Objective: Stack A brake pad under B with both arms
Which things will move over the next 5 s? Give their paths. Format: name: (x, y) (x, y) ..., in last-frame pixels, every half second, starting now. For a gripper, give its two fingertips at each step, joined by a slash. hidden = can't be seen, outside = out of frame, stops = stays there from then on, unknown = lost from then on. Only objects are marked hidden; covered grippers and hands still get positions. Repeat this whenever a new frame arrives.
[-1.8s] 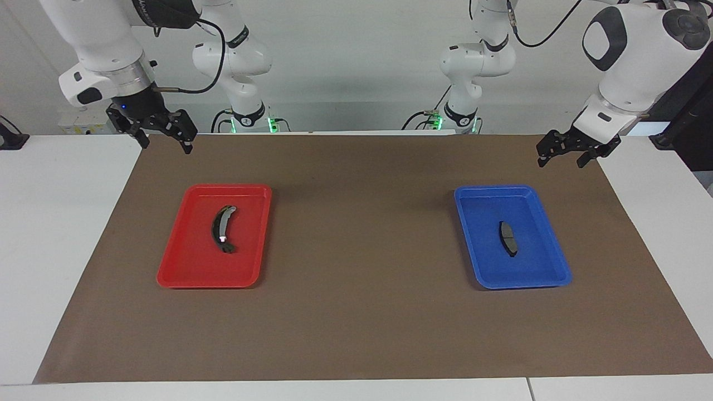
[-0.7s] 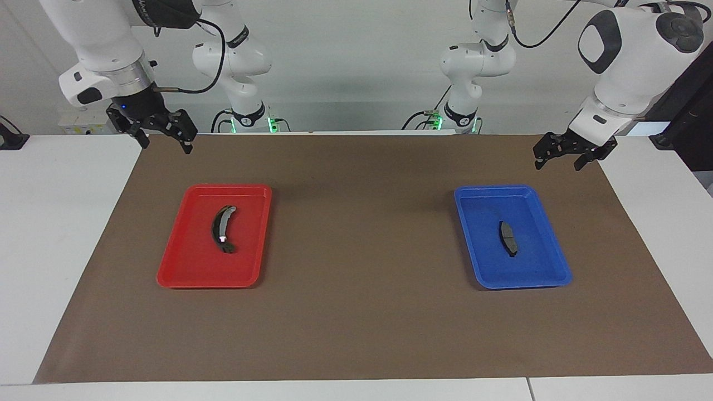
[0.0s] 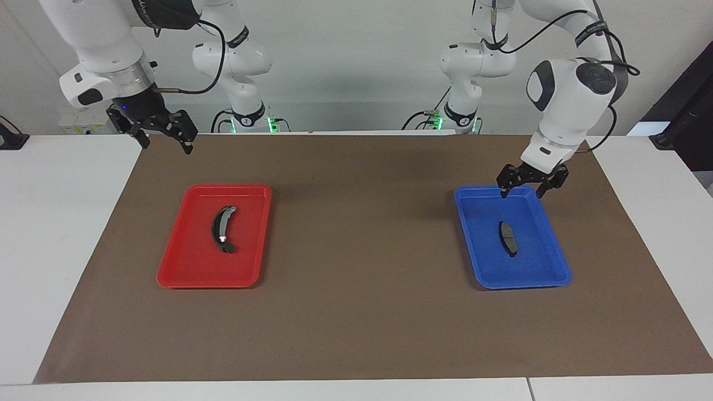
curved black and silver brake shoe: (224, 228) (224, 228) (224, 228) (224, 228) (224, 228) (224, 228) (223, 227) (217, 220) (224, 208) (241, 207) (257, 208)
small dark grey brake pad: (508, 237) (508, 237) (508, 237) (508, 237) (508, 235) (495, 231) (448, 230) (410, 230) (385, 232) stops
robot's left gripper: (507, 196)/(539, 196) (493, 223)/(523, 223) (493, 236)/(522, 237) (497, 240)/(526, 242) (504, 239)/(518, 241) (496, 234)/(510, 236) (438, 231)/(452, 233) (403, 234)/(416, 234) (377, 235)/(389, 234) (374, 237)/(390, 236) (374, 234)/(397, 232)
robot's right gripper: (147, 145)/(187, 151) (174, 181)/(210, 183) (199, 221)/(230, 220) (205, 229)/(235, 226) (206, 229)/(235, 226) (213, 230)/(230, 228) (215, 229)/(229, 227) (207, 217)/(222, 217) (217, 202)/(232, 202) (233, 201)/(248, 202) (249, 203)/(265, 204)

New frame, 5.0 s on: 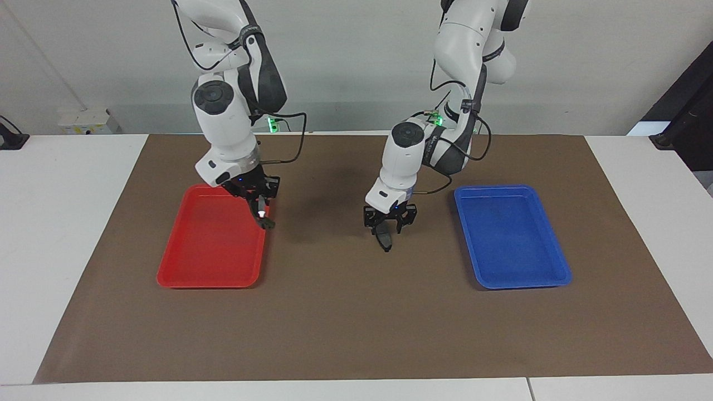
curved black and silver brake shoe: (260, 208) (316, 220) (364, 230) (381, 233) stops
robot's left gripper: (375, 233)/(398, 231) (436, 207)/(469, 207) (518, 189)/(554, 194) (560, 160)/(598, 166) (561, 152)/(600, 157) (558, 155)/(595, 158) (555, 160)/(589, 156) stops
robot's right gripper: (253, 203)/(268, 204) (302, 212)/(317, 211) (352, 232)/(365, 228) (367, 237)/(380, 232) (370, 239)/(383, 235) (372, 240)/(386, 236) (354, 242)/(384, 236) (267, 228)/(304, 231) (184, 189)/(224, 196) (145, 144)/(185, 151) (142, 139)/(181, 146)

